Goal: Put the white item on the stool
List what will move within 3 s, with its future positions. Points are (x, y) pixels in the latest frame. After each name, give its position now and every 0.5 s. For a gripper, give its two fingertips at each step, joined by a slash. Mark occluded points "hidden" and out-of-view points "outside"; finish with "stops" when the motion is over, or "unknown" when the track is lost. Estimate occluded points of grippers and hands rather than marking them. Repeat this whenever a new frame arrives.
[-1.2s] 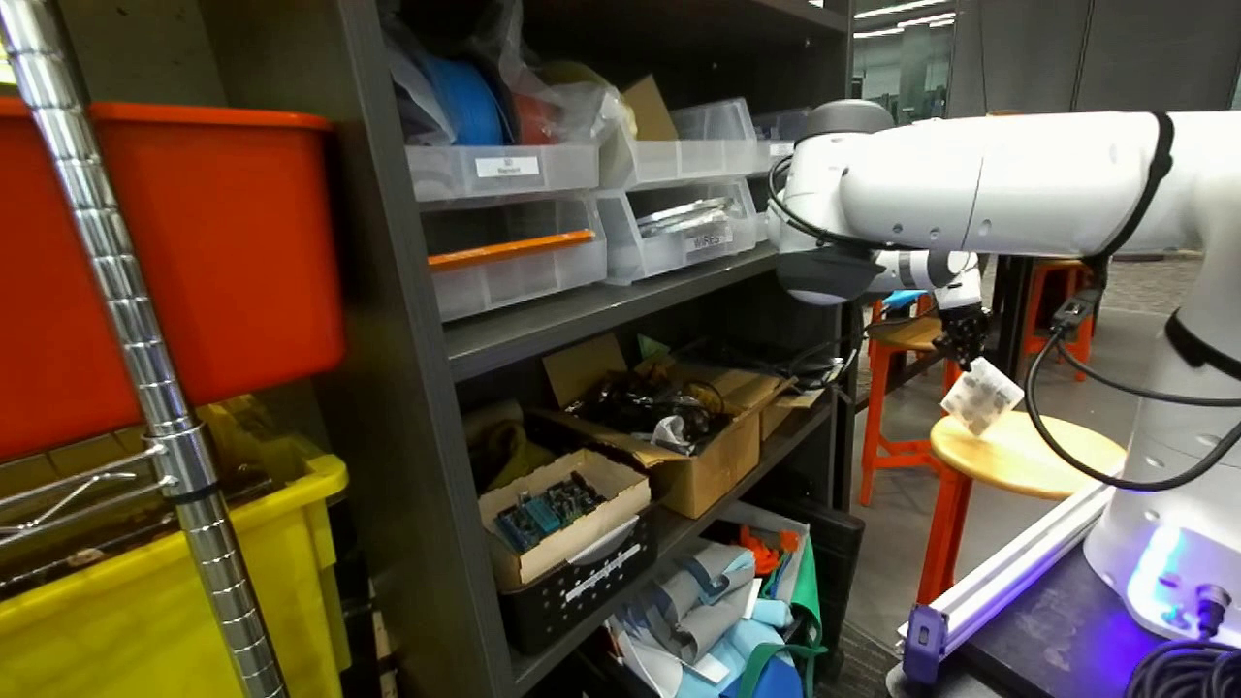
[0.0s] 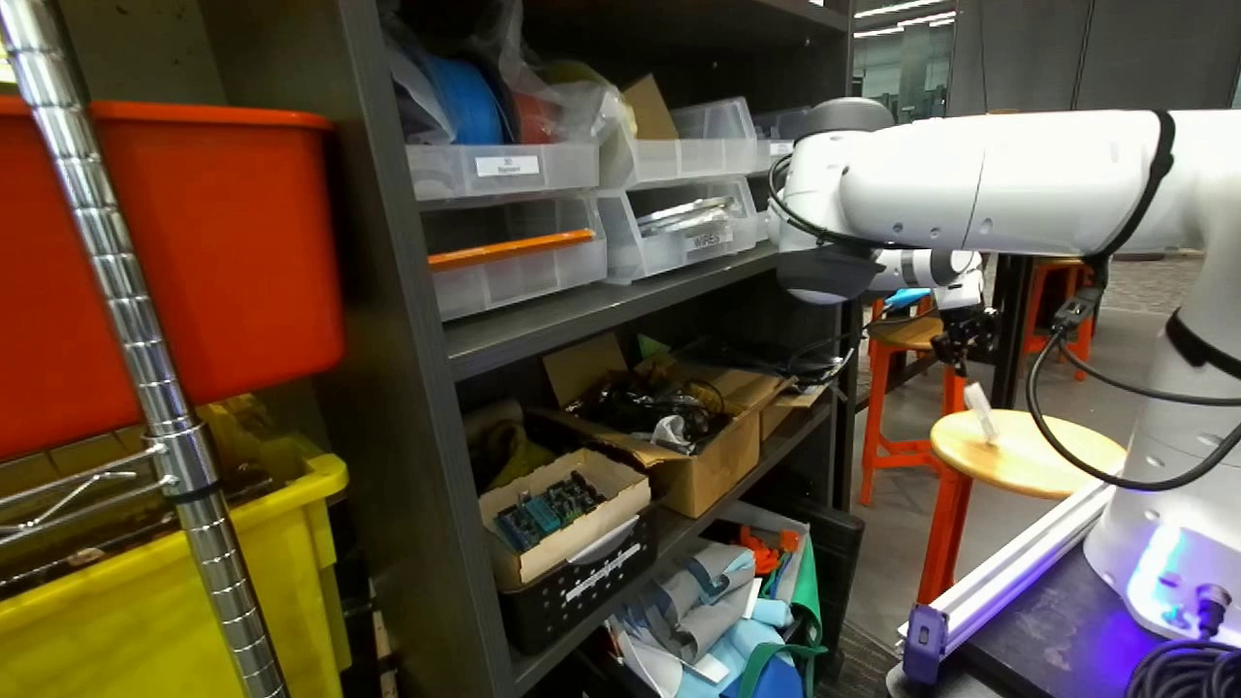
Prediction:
flat white packet: (979, 411) (968, 435) (962, 450) stops
gripper: (964, 376)/(986, 363) (955, 366)/(990, 345) (957, 313)/(986, 285) (954, 254)/(973, 217) (947, 203)/(958, 157) (941, 142)/(942, 88) (935, 106)/(926, 48)

